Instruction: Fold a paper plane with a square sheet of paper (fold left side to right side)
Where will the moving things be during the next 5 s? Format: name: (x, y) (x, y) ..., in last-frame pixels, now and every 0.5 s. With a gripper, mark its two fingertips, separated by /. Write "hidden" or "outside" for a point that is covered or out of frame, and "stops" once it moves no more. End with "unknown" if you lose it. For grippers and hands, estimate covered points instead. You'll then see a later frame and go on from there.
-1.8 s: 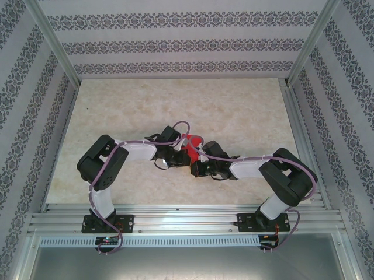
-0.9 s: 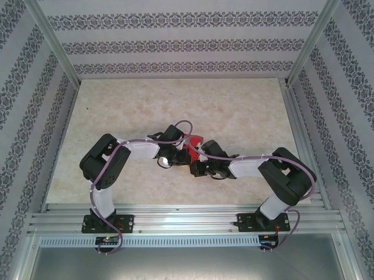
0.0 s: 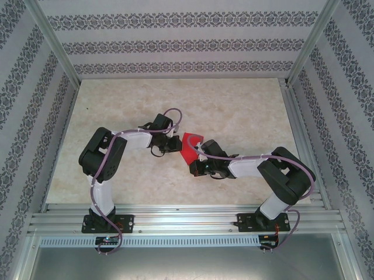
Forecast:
robot's left gripper: (179, 149)/(180, 149) (176, 142)/(178, 142) (160, 135)/(167, 133) (169, 150)/(176, 146) (177, 150)/(184, 147) (177, 151)/(185, 147) (177, 151)/(185, 148) (178, 152)/(186, 149) (180, 151)/(188, 148) (187, 150)/(188, 149) (186, 147)/(186, 147)
robot's right gripper: (190, 171)/(190, 171) (190, 171)/(190, 171) (195, 158)/(198, 157) (192, 153)/(194, 153) (195, 156)/(197, 155) (196, 154)/(198, 154) (196, 154)/(200, 154) (196, 156)/(196, 156) (197, 155)/(197, 155) (198, 155)/(200, 155) (193, 156)/(201, 154)

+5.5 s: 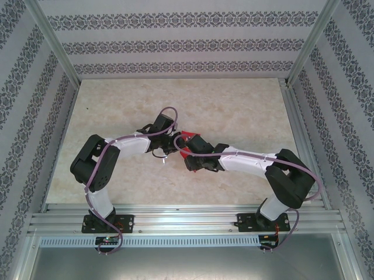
robot's left gripper: (185, 147)/(185, 147) (185, 149)/(185, 148) (186, 147)/(186, 147) (185, 147)/(186, 147) (185, 147)/(186, 146) (178, 146)/(188, 141) (169, 145)/(174, 141) (181, 152)/(182, 151) (185, 151)/(186, 151) stops

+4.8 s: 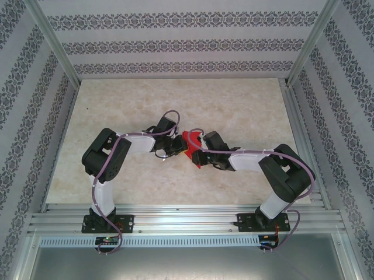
robot's right gripper: (193, 157)/(198, 156) (192, 158)/(193, 158) (195, 158)/(195, 158) (197, 157)/(197, 157) (196, 158)/(196, 158) (196, 158)/(196, 158) (195, 158)/(196, 158) (196, 152)/(199, 152) (203, 152)/(206, 152) (199, 155)/(201, 156) (195, 154)/(196, 154)

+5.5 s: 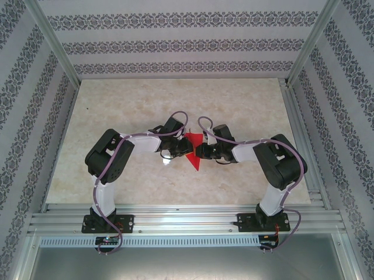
robot's left gripper: (191, 152)/(192, 152) (188, 152)/(193, 150) (189, 152)/(193, 150) (188, 152)/(192, 151) (188, 152)/(192, 151) (188, 152)/(192, 151) (188, 152)/(192, 151) (188, 152)/(191, 151) (183, 151)/(188, 149) (184, 150)/(184, 150) (184, 150)/(184, 150)

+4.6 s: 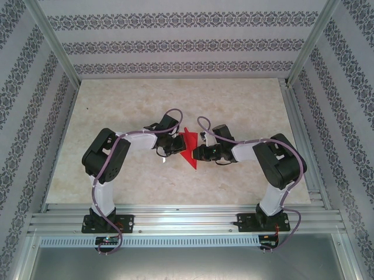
robot's left gripper: (184, 150)/(184, 150) (184, 150)/(184, 150) (184, 150)/(184, 150) (185, 141)/(185, 140) (189, 143)/(189, 143) (191, 144)/(191, 144) stops
robot's right gripper: (191, 156)/(193, 156) (190, 156)/(191, 157) (191, 156)/(191, 157) (191, 156)/(191, 157) (191, 156)/(191, 157) (191, 156)/(191, 157) (190, 156)/(192, 157) (197, 152)/(201, 153) (188, 162)/(191, 163) stops

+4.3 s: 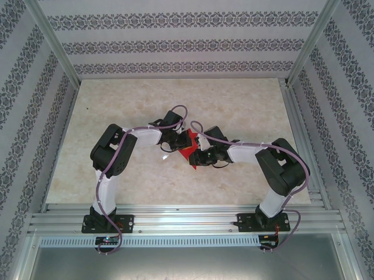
robot's left gripper: (191, 146)/(191, 146) (191, 146)/(191, 146) (191, 146)/(191, 146) (183, 128)/(185, 127) (190, 150)/(190, 150) (194, 152)/(194, 152) (194, 150)/(194, 150) (190, 144)/(190, 144) (184, 132)/(184, 132) (171, 120)/(171, 120) (195, 139)/(195, 139)

